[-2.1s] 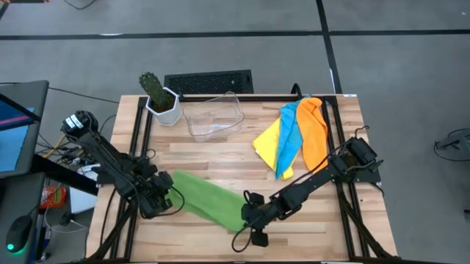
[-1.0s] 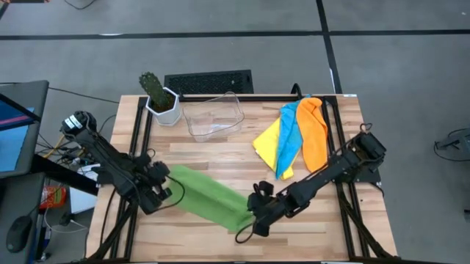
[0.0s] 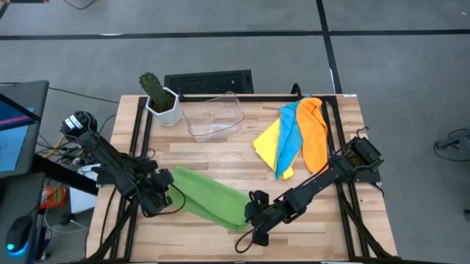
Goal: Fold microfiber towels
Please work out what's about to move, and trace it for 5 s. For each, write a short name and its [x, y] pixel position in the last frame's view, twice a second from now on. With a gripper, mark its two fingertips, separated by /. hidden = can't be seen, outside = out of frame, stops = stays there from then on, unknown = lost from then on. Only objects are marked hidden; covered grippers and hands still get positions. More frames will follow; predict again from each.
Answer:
robot's left gripper: [169, 183]/[169, 183] [167, 188]/[167, 188] [167, 192]/[167, 193] [167, 194]/[167, 195] [167, 197]/[167, 198] [164, 198]/[164, 203] [166, 190]/[168, 198] [175, 184]/[178, 188] [177, 179]/[179, 182] stops
robot's right gripper: [247, 222]/[247, 222] [248, 224]/[248, 224] [249, 227]/[249, 226] [250, 229]/[250, 227] [251, 231]/[250, 228] [251, 233]/[250, 226] [250, 232]/[250, 225] [253, 226]/[254, 219] [260, 228]/[260, 222] [252, 230]/[252, 224] [241, 213]/[242, 208]

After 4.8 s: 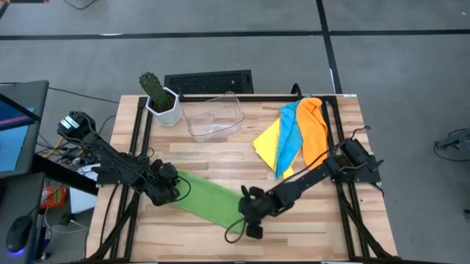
robot's right gripper: [244, 220]/[244, 214] [242, 223]/[242, 217] [248, 233]/[246, 223] [251, 237]/[248, 227] [250, 233]/[249, 227] [241, 228]/[240, 227] [237, 215]/[237, 211] [242, 224]/[241, 215] [246, 237]/[243, 228] [248, 238]/[246, 229] [249, 234]/[248, 231]

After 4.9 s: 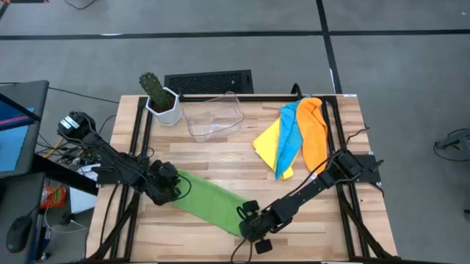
robot's right gripper: [249, 234]/[247, 229] [240, 230]/[240, 229] [236, 213]/[236, 212] [235, 205]/[236, 200] [240, 223]/[239, 215] [241, 232]/[240, 225] [243, 236]/[242, 229] [246, 238]/[245, 233] [253, 247]/[252, 242] [244, 235]/[243, 230] [230, 212]/[230, 203]

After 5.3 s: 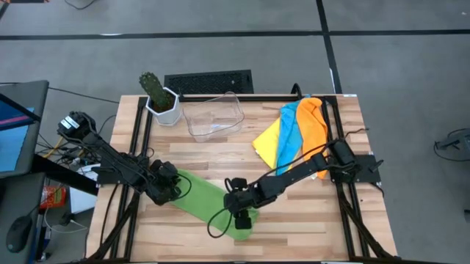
robot's left gripper: [178, 177]/[180, 180] [178, 177]/[180, 179] [178, 177]/[180, 179] [178, 177]/[180, 180] [178, 177]/[180, 180] [178, 177]/[180, 180] [178, 181]/[180, 183] [187, 178]/[189, 180] [189, 172]/[191, 174] stops
robot's right gripper: [231, 212]/[230, 202] [231, 211]/[230, 204] [232, 211]/[232, 204] [232, 209]/[232, 206] [234, 215]/[234, 215] [243, 238]/[243, 236] [236, 233]/[236, 226] [227, 214]/[228, 211] [240, 207]/[240, 206] [243, 209]/[243, 208] [246, 209]/[246, 208]

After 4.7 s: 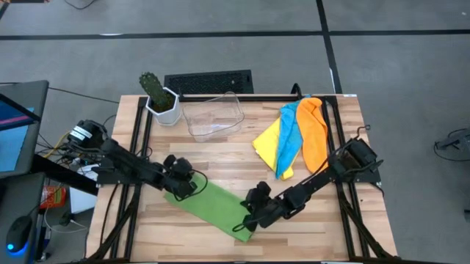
green microfiber towel: [213, 205] [214, 205] [214, 205] [215, 206] [215, 206] [216, 206] [217, 205] [219, 203] [220, 202] [223, 202] [223, 203]
robot's left gripper: [192, 170]/[194, 172] [192, 170]/[194, 173] [203, 165]/[204, 168] [224, 186]/[224, 186] [228, 192]/[228, 192] [229, 190]/[229, 190] [229, 189]/[229, 189] [230, 185]/[230, 185] [231, 184]/[231, 184] [233, 181]/[233, 181] [231, 195]/[231, 195]
robot's right gripper: [241, 204]/[241, 203] [248, 209]/[249, 209] [247, 211]/[247, 211] [251, 211]/[252, 210] [261, 210]/[261, 209] [262, 206]/[262, 205] [262, 212]/[263, 211] [255, 195]/[255, 194] [247, 197]/[248, 196] [252, 200]/[253, 199] [255, 230]/[256, 230]

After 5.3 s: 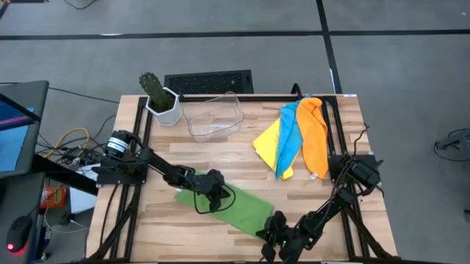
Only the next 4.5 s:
robot's left gripper: [230, 195]/[230, 195] [232, 189]/[232, 189] [232, 188]/[232, 188] [232, 186]/[232, 186] [232, 185]/[232, 185] [231, 187]/[231, 187] [231, 187]/[231, 187] [230, 186]/[230, 186] [229, 188]/[229, 188] [228, 190]/[228, 190]
robot's right gripper: [257, 235]/[258, 234] [263, 217]/[264, 215] [266, 207]/[269, 197] [267, 208]/[268, 199] [270, 206]/[270, 205] [260, 198]/[261, 197] [247, 189]/[247, 188] [242, 186]/[243, 185] [239, 184]/[239, 183] [236, 184]/[238, 178]

